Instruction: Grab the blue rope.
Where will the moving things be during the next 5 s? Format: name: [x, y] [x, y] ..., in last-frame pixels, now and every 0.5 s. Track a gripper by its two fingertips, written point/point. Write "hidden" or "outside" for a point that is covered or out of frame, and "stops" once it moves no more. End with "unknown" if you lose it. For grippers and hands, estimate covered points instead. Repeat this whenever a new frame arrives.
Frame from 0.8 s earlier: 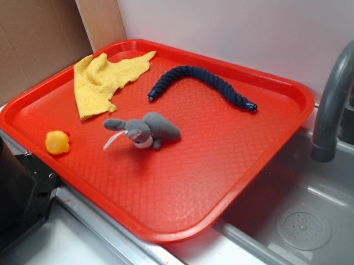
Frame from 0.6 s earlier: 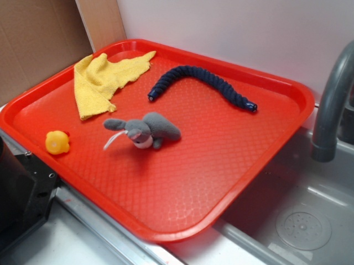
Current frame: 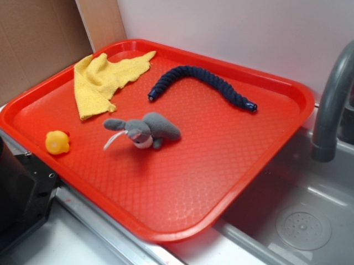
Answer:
dark blue rope: [202, 78] [202, 78] [202, 78] [202, 78] [202, 78] [202, 78] [202, 78] [202, 79] [187, 85] [175, 77] [148, 45]
robot's right gripper: outside outside [126, 17]/[171, 14] [169, 56]/[212, 48] [180, 65]/[222, 60] [181, 80]/[225, 71] [190, 84]/[234, 75] [200, 98]/[241, 95] [196, 108]/[224, 106] [165, 99]/[182, 98] [116, 26]/[131, 25]

